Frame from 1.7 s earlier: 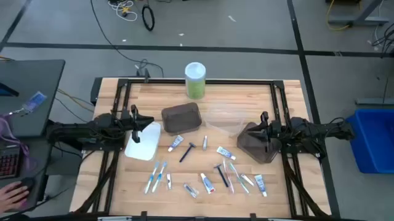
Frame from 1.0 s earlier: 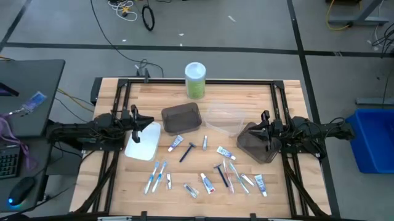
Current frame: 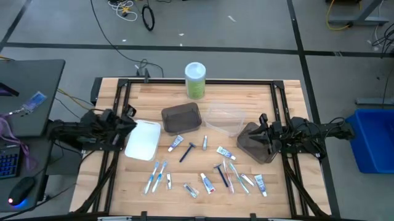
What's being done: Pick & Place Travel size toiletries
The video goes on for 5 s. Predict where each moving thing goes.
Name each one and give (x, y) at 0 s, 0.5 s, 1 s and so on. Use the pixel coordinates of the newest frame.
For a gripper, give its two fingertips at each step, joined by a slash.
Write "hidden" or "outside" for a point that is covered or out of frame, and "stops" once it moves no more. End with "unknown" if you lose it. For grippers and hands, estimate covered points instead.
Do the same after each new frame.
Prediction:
robot's left gripper: (137, 124)/(137, 126) (150, 114)/(149, 116) (171, 127)/(171, 129) (158, 160)/(159, 161) (152, 177)/(153, 178) (162, 184)/(163, 185) (155, 176)/(156, 177) (147, 176)/(151, 180) (147, 178)/(152, 181) (150, 181)/(150, 182) (154, 176)/(154, 176)

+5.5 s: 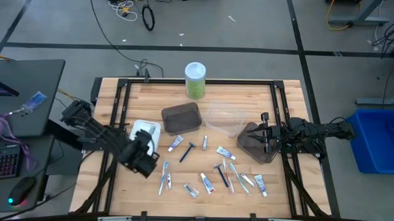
robot's left gripper: (144, 145)/(144, 145) (140, 139)/(140, 139) (140, 138)/(142, 140) (145, 137)/(148, 140) (180, 135)/(182, 138) (174, 143)/(176, 147) (174, 146)/(177, 150) (182, 143)/(184, 147) (178, 151)/(180, 156) (174, 146)/(175, 150) (171, 142)/(174, 148)

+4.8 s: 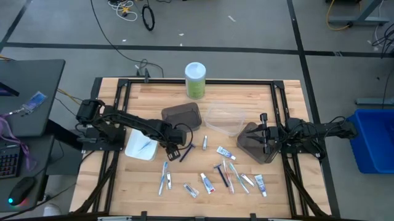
robot's left gripper: (171, 144)/(174, 149) (171, 143)/(173, 150) (169, 145)/(172, 151) (170, 147)/(171, 150) (179, 142)/(180, 145) (183, 125)/(184, 128) (178, 119)/(180, 124) (174, 109)/(176, 114) (164, 105)/(167, 111) (170, 125)/(171, 130) (173, 132)/(173, 138)
robot's right gripper: (246, 137)/(246, 133) (246, 137)/(246, 133) (246, 137)/(245, 133) (245, 137)/(245, 134) (245, 137)/(245, 134) (245, 137)/(245, 134) (246, 134)/(246, 130) (246, 138)/(245, 134) (223, 152)/(221, 149) (203, 159)/(203, 156) (206, 155)/(205, 152)

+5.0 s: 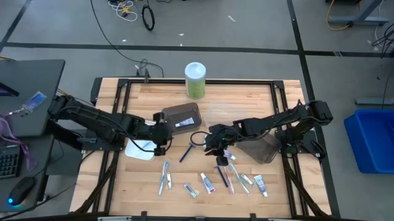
silver nail clipper: (205, 142) hidden hidden hidden hidden hidden hidden hidden hidden hidden (230, 120)
robot's left gripper: (173, 132)/(173, 138) (173, 134)/(173, 139) (170, 135)/(169, 140) stops
robot's right gripper: (206, 155)/(205, 152) (197, 154)/(197, 151) (197, 154)/(196, 151) (189, 145)/(189, 139) (200, 147)/(197, 139) (210, 149)/(203, 141) (209, 150)/(204, 145) (204, 150)/(202, 148) (218, 125)/(218, 123) (229, 118)/(230, 114) (223, 141)/(227, 137)

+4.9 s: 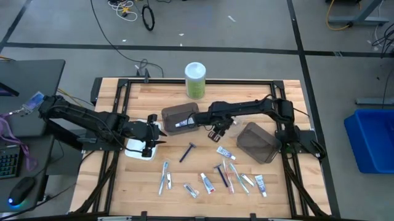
black disposable razor: (222, 175) (222, 175) (222, 175) (222, 175) (222, 174) (221, 170) (220, 166) hidden (217, 168) (217, 168) hidden
pink and white toothbrush: (228, 176) (228, 176) (228, 176) (229, 176) (228, 176) (224, 172) (219, 168) hidden (215, 166) (215, 166) (221, 169)
robot's right gripper: (225, 132)/(228, 127) (222, 164)/(226, 159) (206, 184)/(209, 178) (221, 184)/(225, 177) (223, 177)/(226, 173) (217, 172)/(217, 172) (230, 153)/(230, 153) (227, 162)/(227, 161) (215, 168)/(216, 167) stops

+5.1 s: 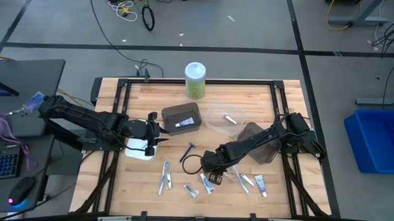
robot's left gripper: (169, 133)/(169, 139) (169, 133)/(169, 139) (169, 133)/(169, 139) (169, 133)/(169, 139) (169, 133)/(169, 139) (169, 133)/(169, 139) (170, 134)/(170, 140) (176, 138)/(176, 143) (174, 141)/(173, 147) stops
robot's right gripper: (215, 170)/(217, 166) (216, 174)/(216, 169) (216, 174)/(216, 169) (214, 176)/(214, 175) (228, 156)/(228, 154) (256, 143)/(258, 142) (252, 149)/(256, 146) (225, 153)/(227, 149) (212, 164)/(213, 156) (216, 164)/(218, 157) (216, 162)/(217, 160)

